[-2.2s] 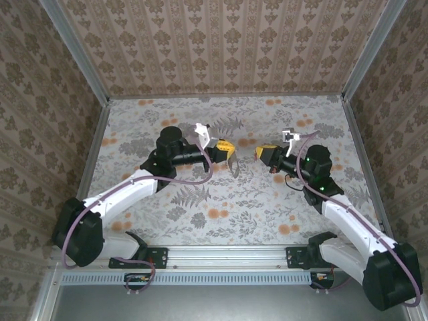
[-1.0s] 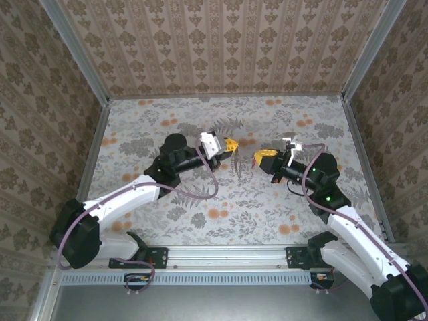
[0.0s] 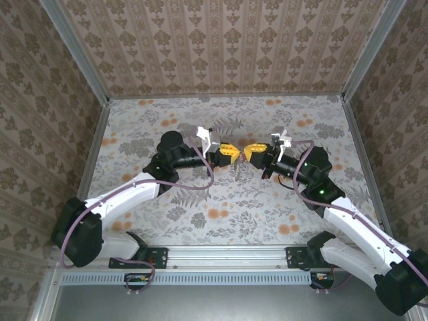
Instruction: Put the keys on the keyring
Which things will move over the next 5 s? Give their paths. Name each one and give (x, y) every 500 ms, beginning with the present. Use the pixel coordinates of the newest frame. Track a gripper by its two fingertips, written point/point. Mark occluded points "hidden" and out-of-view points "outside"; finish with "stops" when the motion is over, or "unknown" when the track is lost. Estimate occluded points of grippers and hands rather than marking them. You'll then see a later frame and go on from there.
large metal keyring: (237, 167) (239, 168) (240, 171) (237, 165) (239, 166) (238, 161) (237, 156) stops
key with red tag: (244, 156) (243, 157) (243, 156) (246, 156) (245, 159) (243, 153) (242, 148) (242, 145) (245, 148) (244, 148) (243, 144)
robot's left gripper: (239, 153)/(239, 153) (239, 152)/(239, 152) (239, 152)/(239, 152) (239, 151)/(239, 151) (239, 150)/(239, 151) (236, 142)/(236, 142) (237, 138)/(237, 138) (239, 137)/(239, 137) (240, 136)/(240, 137) (239, 135)/(239, 135) (229, 126)/(230, 135)
robot's right gripper: (245, 149)/(245, 149) (243, 149)/(244, 149) (245, 147)/(245, 147) (247, 147)/(247, 147) (247, 151)/(249, 149) (254, 147)/(260, 141) (247, 141)/(252, 134) (246, 138)/(249, 132) (244, 137)/(245, 135) (244, 136)/(244, 136) (242, 133)/(242, 133)

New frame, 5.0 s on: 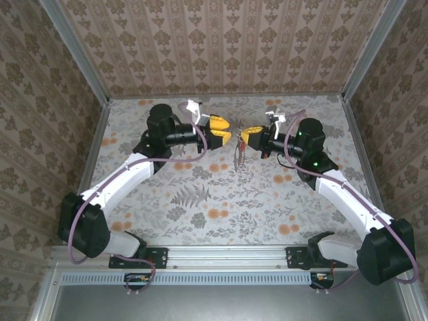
large metal keyring: (238, 154) (237, 148) (233, 156) (233, 162) (232, 160) (232, 160) (235, 160) (237, 157) (234, 155) (231, 151) (238, 146)
key with red tag: (243, 144) (241, 144) (239, 150) (238, 153) (238, 152) (237, 152) (238, 151) (240, 148) (241, 147) (240, 143) (241, 137)
robot's left gripper: (229, 126)/(230, 135) (226, 133)/(227, 143) (228, 135)/(229, 144) (232, 138)/(232, 146) (235, 141)/(235, 146) (235, 143)/(235, 143) (235, 141)/(235, 142) (238, 138)/(238, 139) (237, 136)/(237, 136) (237, 134)/(237, 134) (238, 128)/(238, 128)
robot's right gripper: (242, 133)/(242, 133) (241, 135)/(241, 135) (238, 143)/(238, 142) (237, 143)/(237, 143) (237, 142)/(237, 142) (237, 142)/(238, 139) (248, 140)/(252, 134) (242, 142)/(245, 137) (242, 139)/(242, 139) (238, 141)/(239, 141) (247, 140)/(250, 134)

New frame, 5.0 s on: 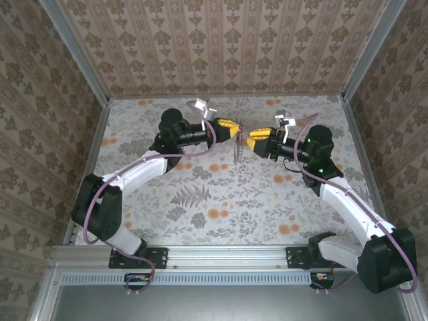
large metal keyring: (238, 146) (236, 143) (236, 142) (238, 144) (238, 145) (239, 146) (237, 155) (233, 157) (234, 157) (235, 159) (243, 162)
key with red tag: (241, 137) (243, 133) (244, 132) (247, 134) (247, 137) (247, 140) (244, 147) stops
robot's left gripper: (238, 128)/(238, 128) (240, 123)/(240, 123) (242, 124)/(242, 124) (244, 125)/(244, 125) (239, 124)/(240, 128) (231, 125)/(232, 134) (233, 133)/(233, 141) (236, 136)/(236, 144) (237, 138)/(237, 143) (238, 141)/(238, 142) (238, 142)/(238, 142)
robot's right gripper: (247, 139)/(250, 134) (246, 130)/(250, 124) (246, 123)/(250, 118) (245, 125)/(246, 122) (245, 126)/(245, 126) (245, 129)/(245, 128) (242, 137)/(242, 137) (239, 140)/(239, 140) (239, 140)/(239, 139) (239, 140)/(239, 139) (251, 133)/(255, 127)

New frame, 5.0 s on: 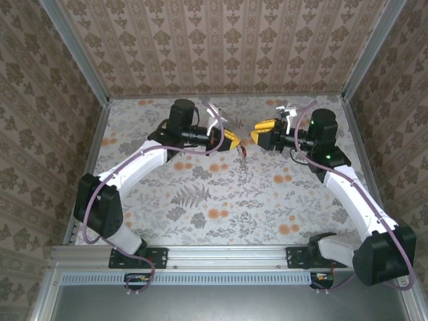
large metal keyring: (243, 162) (240, 148) (238, 149) (244, 149) (243, 147) (238, 147) (239, 146) (239, 146) (243, 149) (241, 146) (239, 144)
key with red tag: (243, 150) (244, 138) (245, 137) (246, 138) (245, 139) (242, 140) (243, 140) (244, 140) (246, 140) (245, 139) (245, 137)
robot's left gripper: (238, 142)/(238, 142) (240, 131)/(240, 131) (241, 129)/(241, 129) (242, 131)/(242, 131) (241, 127)/(241, 128) (241, 127)/(241, 127) (243, 127)/(243, 127) (243, 127)/(243, 127) (244, 128)/(244, 129) (241, 126)/(242, 130) (227, 126)/(228, 135)
robot's right gripper: (251, 133)/(255, 127) (250, 134)/(254, 129) (247, 135)/(249, 130) (247, 133)/(248, 132) (247, 134)/(247, 133) (243, 135)/(243, 135) (243, 137)/(244, 133) (244, 136)/(245, 133) (244, 134)/(245, 133) (245, 132)/(245, 132) (243, 128)/(243, 128)

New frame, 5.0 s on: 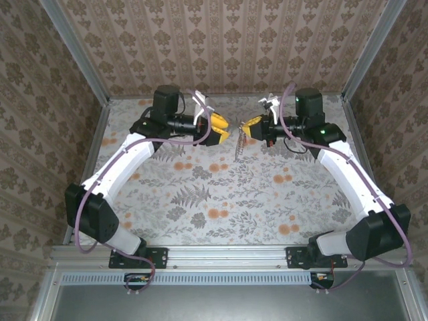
large metal keyring: (239, 144) (231, 153) (229, 156) (234, 155) (236, 156) (236, 158) (234, 148) (240, 143) stops
key with red tag: (245, 137) (239, 147) (237, 148) (239, 149) (240, 149) (242, 147) (241, 140) (242, 132) stops
robot's left gripper: (227, 126)/(228, 135) (229, 128)/(229, 137) (233, 131)/(232, 139) (235, 137)/(235, 137) (235, 139)/(235, 141) (238, 139)/(238, 139) (237, 133)/(237, 134) (238, 126)/(238, 126) stops
robot's right gripper: (243, 128)/(243, 128) (235, 140)/(235, 140) (235, 141)/(235, 140) (236, 141)/(237, 141) (237, 140)/(238, 140) (242, 138)/(244, 134) (256, 130)/(260, 125) (249, 136)/(254, 129) (241, 137)/(247, 129) (243, 133)/(244, 132) (240, 137)/(241, 136)

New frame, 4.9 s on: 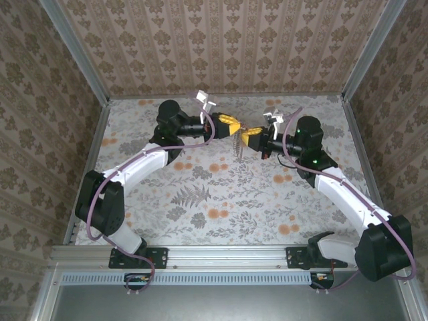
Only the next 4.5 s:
robot's left gripper: (239, 126)/(239, 126) (238, 123)/(238, 123) (238, 121)/(238, 121) (239, 121)/(239, 121) (240, 123)/(240, 123) (241, 123)/(241, 123) (241, 123)/(241, 123) (234, 120)/(235, 127) (229, 121)/(230, 130) (229, 124)/(230, 133)
robot's right gripper: (242, 135)/(242, 135) (237, 138)/(238, 137) (255, 134)/(258, 129) (250, 124)/(254, 118) (244, 124)/(247, 118) (244, 122)/(244, 121) (244, 122)/(244, 121) (244, 123)/(245, 122) (244, 122)/(245, 122) (245, 127)/(245, 127)

